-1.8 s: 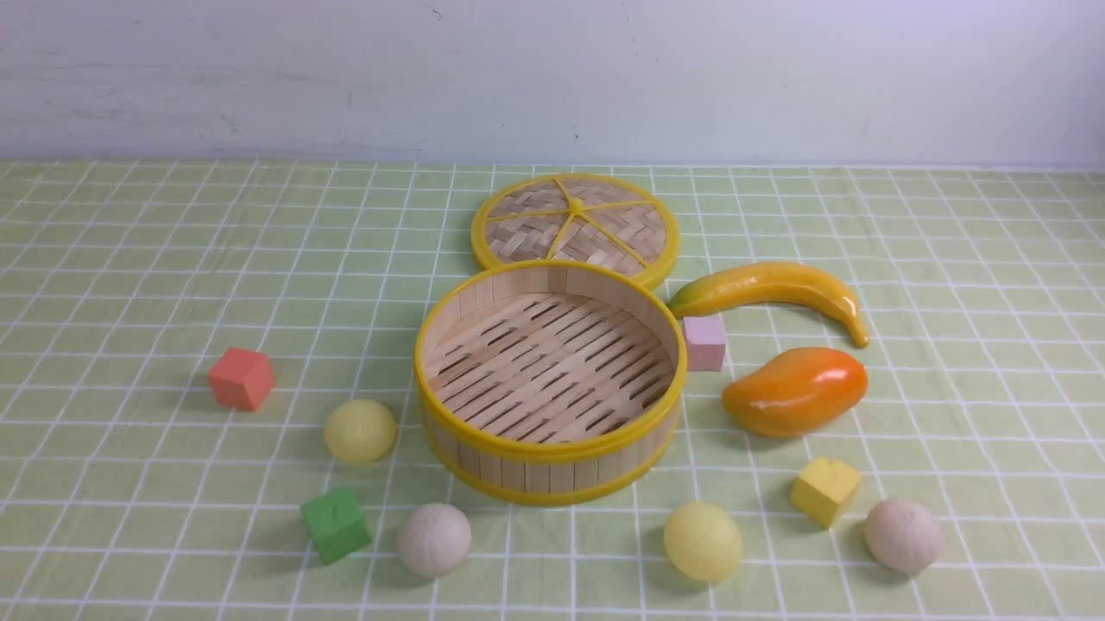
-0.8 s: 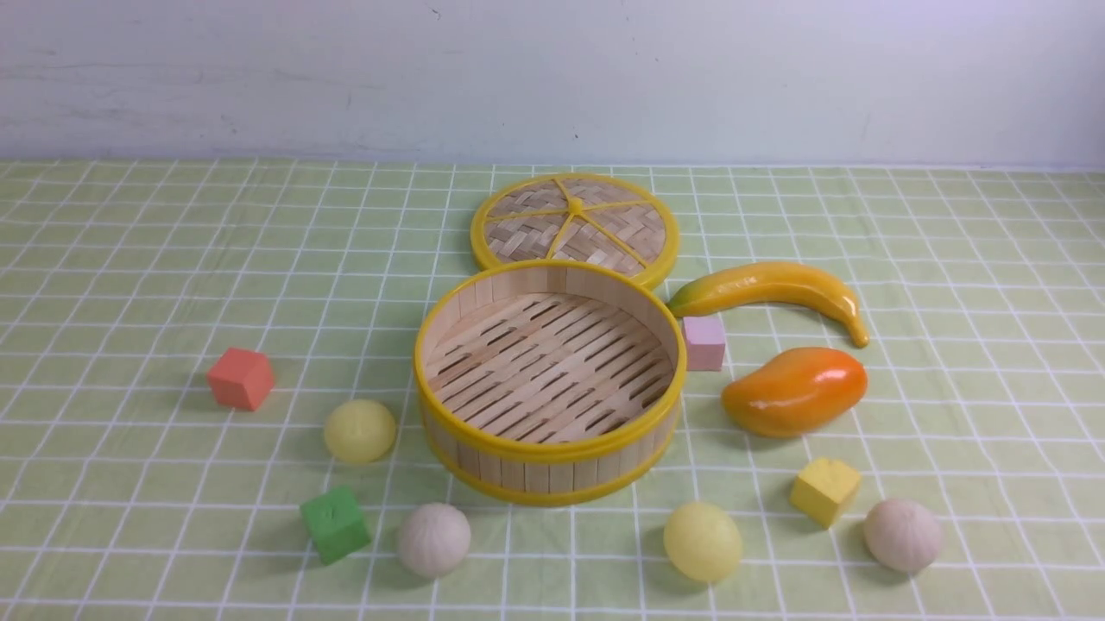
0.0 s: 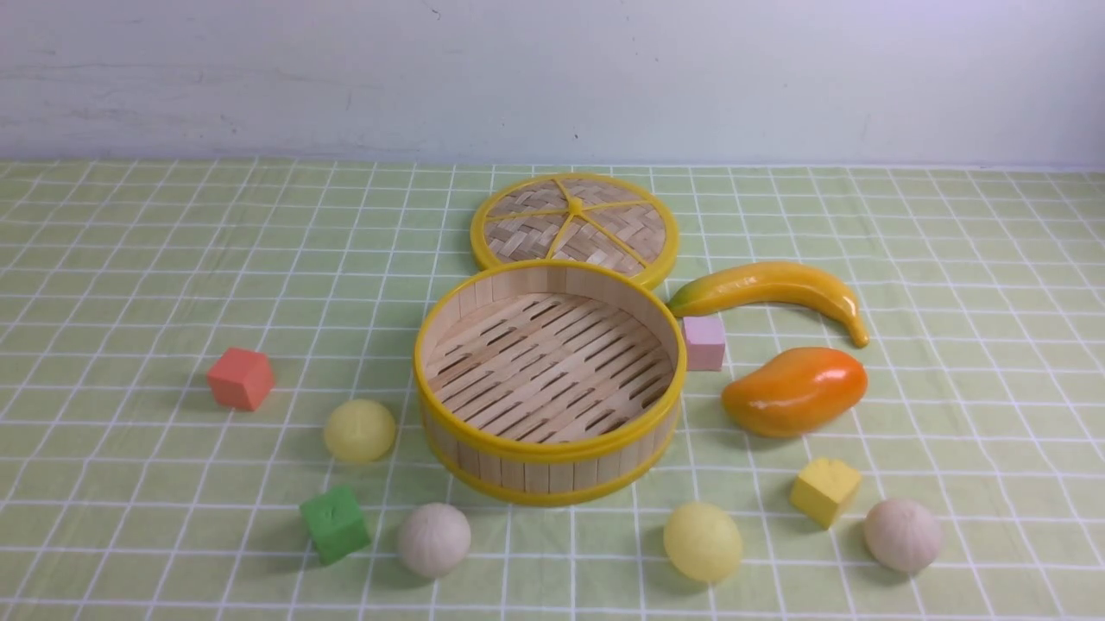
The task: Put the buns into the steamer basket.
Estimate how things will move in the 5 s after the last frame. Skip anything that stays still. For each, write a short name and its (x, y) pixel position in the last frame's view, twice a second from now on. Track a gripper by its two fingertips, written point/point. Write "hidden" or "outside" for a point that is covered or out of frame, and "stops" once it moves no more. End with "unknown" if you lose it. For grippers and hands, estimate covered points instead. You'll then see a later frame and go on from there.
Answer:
yellow bun: (361, 431) (361, 431) (361, 431) (361, 431) (362, 431) (363, 429) (363, 430) (356, 439) (349, 444) (347, 446) (345, 411)
robot's left gripper: outside outside (18, 387)/(62, 364) (185, 410)/(223, 391) (310, 395)/(346, 391) (333, 415)/(367, 414) (349, 410)/(363, 410) (349, 399)/(349, 399) (343, 384)/(344, 384) (327, 427)/(373, 430) (349, 446)/(349, 446)

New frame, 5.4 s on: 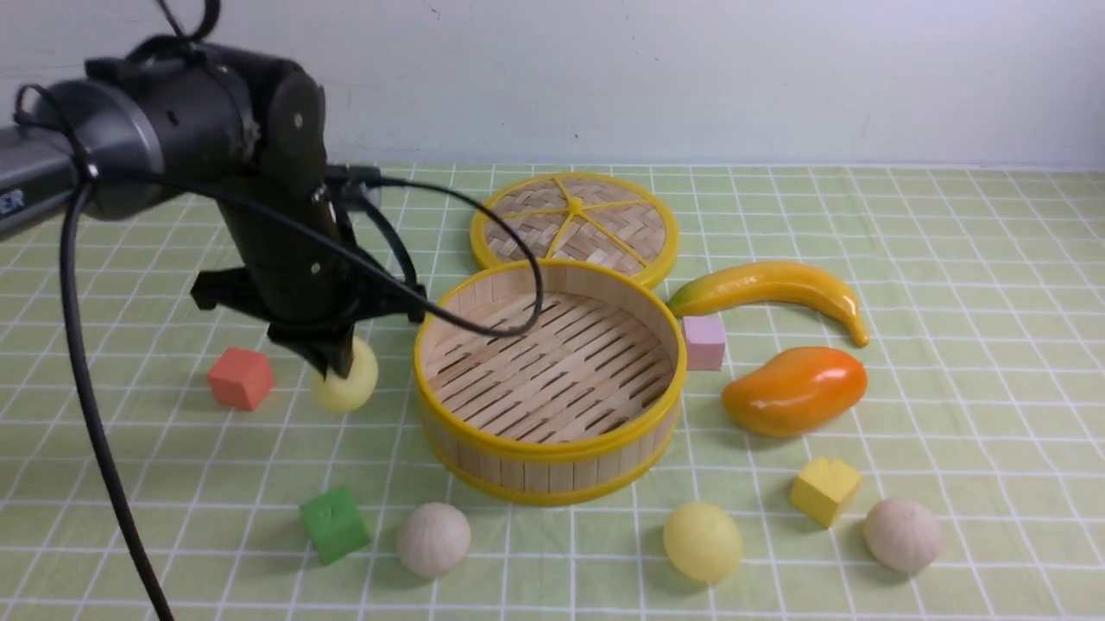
yellow bun: (344, 374) (480, 335) (490, 348) (501, 362) (509, 373) stops
white bun: (433, 540) (433, 540) (433, 540) (433, 540) (433, 540) (433, 541) (433, 536) (434, 515) (512, 413) (533, 409) (535, 419)
robot's left gripper: (344, 364)/(344, 364) (478, 329)/(480, 328) (443, 365)/(501, 359) (358, 440)/(435, 439) (391, 506)/(466, 520) (418, 517)/(453, 525) (427, 522)/(443, 525) (428, 503)/(428, 503) (522, 357)/(522, 357) (530, 392)/(537, 393) (482, 390)/(550, 397)

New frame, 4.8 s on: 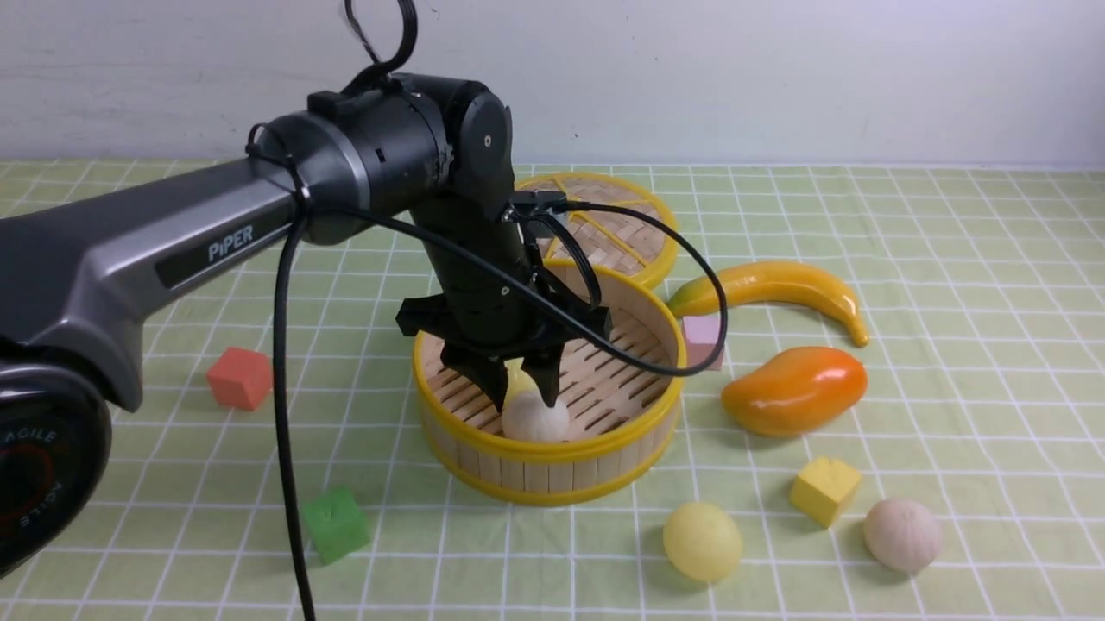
robot's left gripper: (510, 395)/(552, 399) (421, 241)/(490, 247) (86, 355)/(86, 355) outside outside outside outside outside outside outside outside

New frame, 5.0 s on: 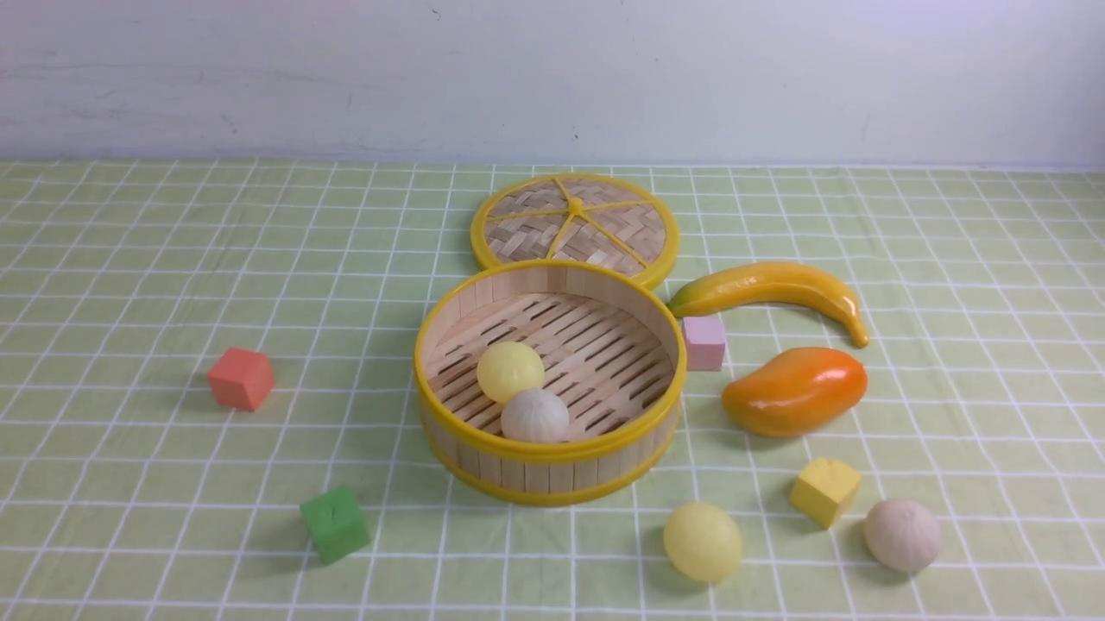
white bun: (901, 535) (901, 535) (901, 535) (901, 535) (901, 535) (901, 535) (901, 535) (901, 536) (898, 540) (908, 468) (791, 326)
robot's right gripper: outside outside outside outside outside (960, 481)/(992, 471) (894, 512)/(930, 507) (896, 525)/(931, 518) (899, 534)/(903, 533) (914, 468)/(917, 467) (815, 282)/(818, 282)

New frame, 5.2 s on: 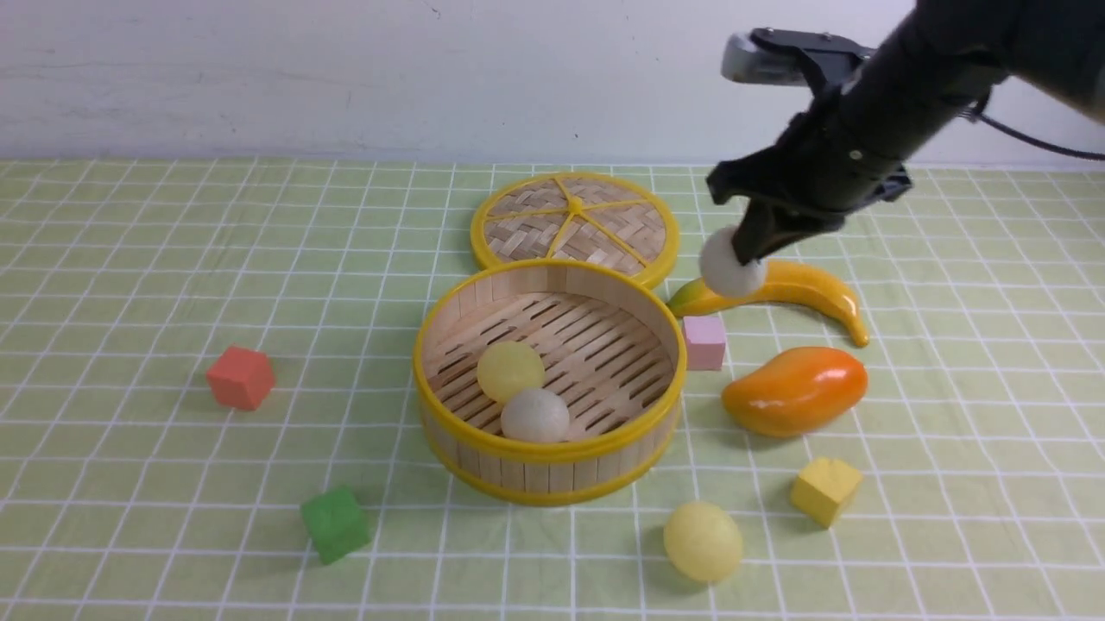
white bun: (732, 262) (619, 287) (587, 335) stops
yellow bun: (703, 542) (703, 542) (703, 542) (703, 542) (703, 542) (703, 542) (703, 542) (703, 542) (704, 543) (697, 488) (661, 385)
robot's right gripper: (741, 249)/(744, 249) (594, 306)/(596, 305) (577, 328)/(604, 322) (562, 317)/(628, 306) (630, 341)/(694, 324) (691, 383)/(752, 351) (698, 486)/(756, 446) (701, 517)/(761, 475) (687, 538)/(731, 513) (714, 528)/(717, 526) (661, 308)/(664, 307)

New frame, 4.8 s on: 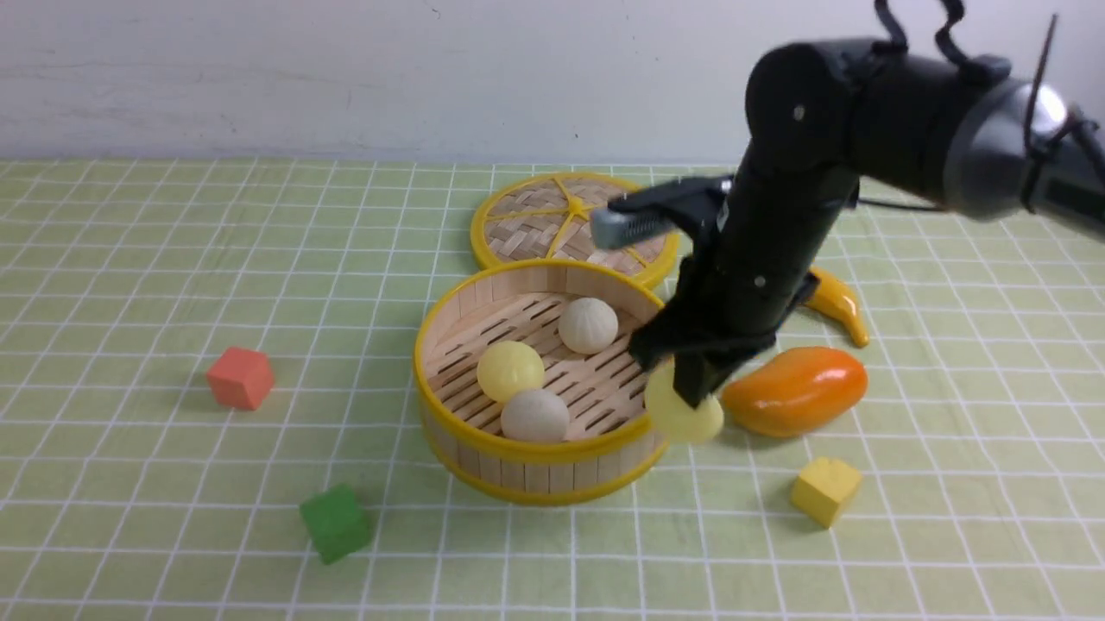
yellow bun: (684, 402) (627, 359) (626, 373) (635, 376) stops
robot's right gripper: (687, 400)/(690, 398) (628, 351)/(631, 350) (620, 370)/(647, 358) (644, 331)/(702, 303) (852, 339)/(902, 315) (1103, 417)/(1103, 416) outside outside outside outside outside

